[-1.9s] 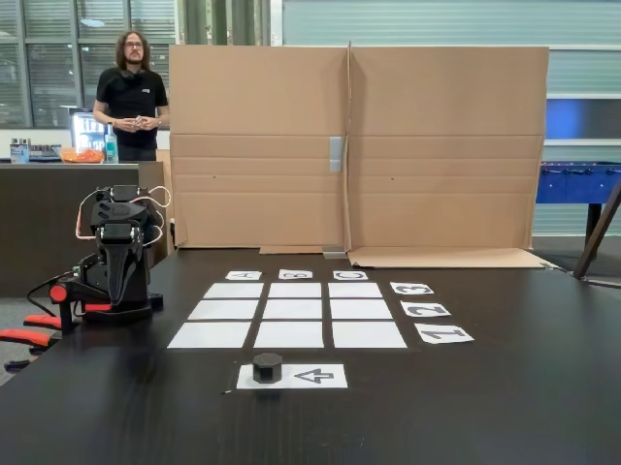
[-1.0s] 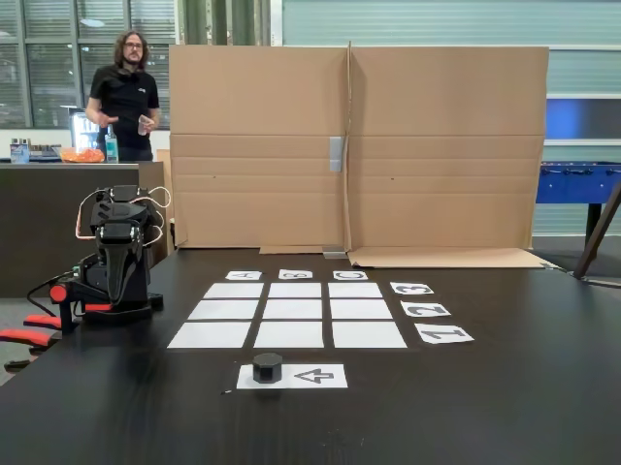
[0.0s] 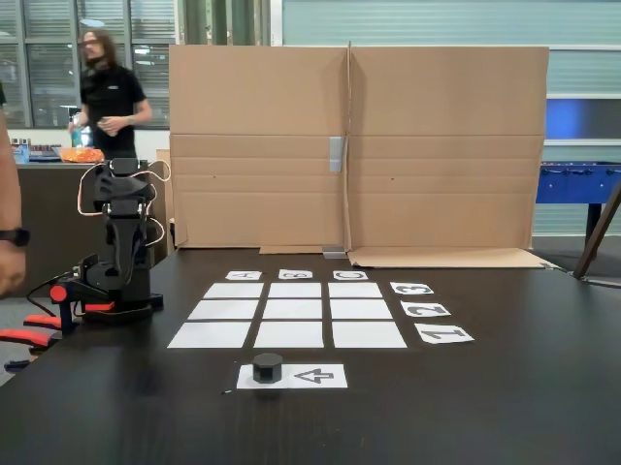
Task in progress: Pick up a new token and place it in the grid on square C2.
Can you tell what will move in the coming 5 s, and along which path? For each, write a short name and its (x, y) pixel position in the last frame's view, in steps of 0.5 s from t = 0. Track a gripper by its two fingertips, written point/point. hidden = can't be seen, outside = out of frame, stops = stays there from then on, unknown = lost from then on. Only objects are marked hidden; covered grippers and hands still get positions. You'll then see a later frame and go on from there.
gripper: (124, 286)/(123, 280) (138, 269)/(141, 256) (149, 263)/(156, 253) (156, 273)/(168, 267) (189, 296)/(214, 299) (225, 314)/(257, 322) (242, 336)/(278, 348) (253, 343)/(294, 361) (253, 352)/(293, 375) (253, 359)/(289, 382) (255, 369)/(265, 376)

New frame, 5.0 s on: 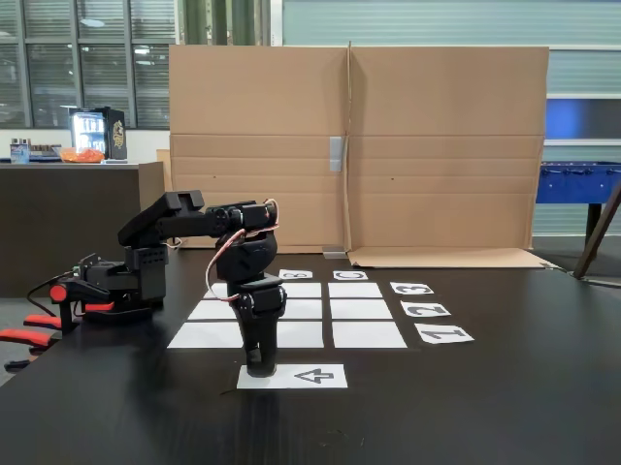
black octagonal token: (261, 363) (258, 347) (275, 318) (302, 294) (326, 277) (339, 281) (346, 288) (351, 289) (354, 295) (356, 302) (357, 304)
gripper: (255, 369)/(265, 376) (253, 356)/(264, 362) (269, 323)/(282, 326) (300, 295)/(315, 296) (319, 285)/(335, 284) (332, 287)/(348, 286) (341, 296)/(357, 294) (343, 296)/(359, 294) (343, 302)/(359, 300) (344, 302)/(373, 299) (347, 291)/(388, 283)

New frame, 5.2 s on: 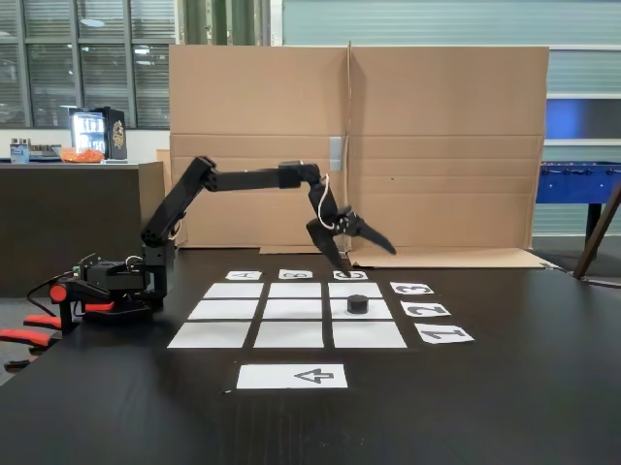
gripper: (350, 276)/(393, 263) (349, 221)/(386, 185) (297, 179)/(320, 122) (195, 161)/(198, 120) (132, 206)/(132, 205) (121, 260)/(121, 260) (122, 291)/(122, 291) (122, 302)/(122, 302) stops

